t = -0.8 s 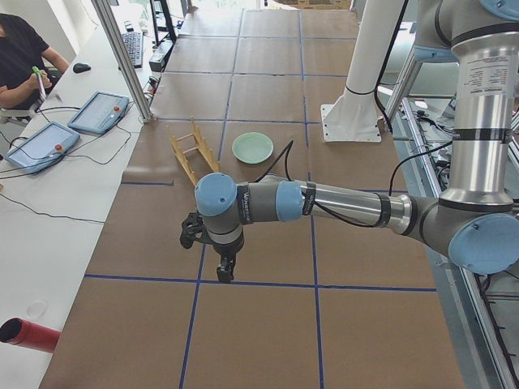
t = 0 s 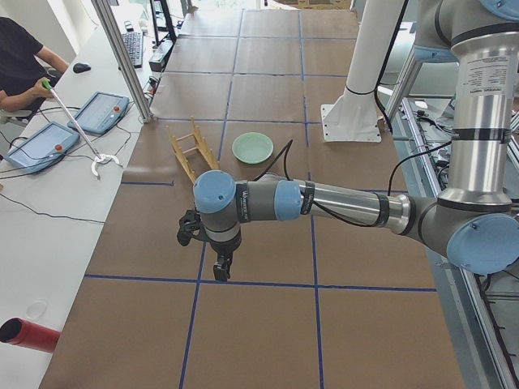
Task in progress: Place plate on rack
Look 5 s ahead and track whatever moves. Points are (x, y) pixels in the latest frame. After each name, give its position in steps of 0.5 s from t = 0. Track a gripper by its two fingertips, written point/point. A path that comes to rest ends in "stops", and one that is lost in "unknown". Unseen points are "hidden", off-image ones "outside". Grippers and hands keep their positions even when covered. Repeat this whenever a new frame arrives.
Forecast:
light green plate: (252, 148) hidden hidden hidden (252, 148) (252, 148) (252, 148) (251, 148) (236, 127) (216, 110) (197, 108)
robot's left gripper: (227, 276)/(235, 246) (219, 252)/(225, 223) (214, 192)/(214, 169) (233, 142)/(228, 124) (253, 140)/(247, 127) (255, 142)/(250, 129) (251, 141)/(247, 131) (248, 138)/(248, 136) (233, 117)/(233, 117) (206, 81)/(206, 80) (179, 74)/(179, 73)

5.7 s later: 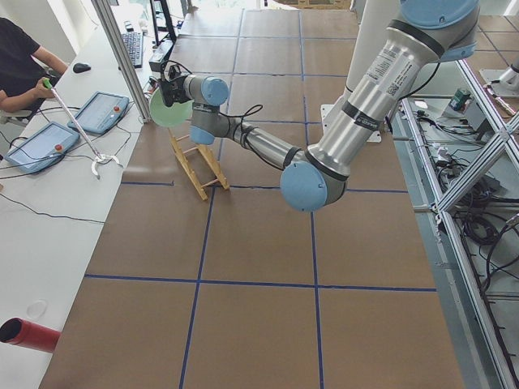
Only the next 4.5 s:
light green plate: (170, 106) (173, 114) (176, 121) (178, 126) (179, 127) stops
robot's left gripper: (168, 83)/(168, 83) (176, 90)/(176, 89) (178, 99)/(178, 99) (178, 104)/(178, 103) (179, 108)/(179, 103) (179, 111)/(175, 91) (178, 130)/(177, 108) (165, 173)/(174, 154) (189, 233)/(195, 207) (221, 268)/(221, 238)

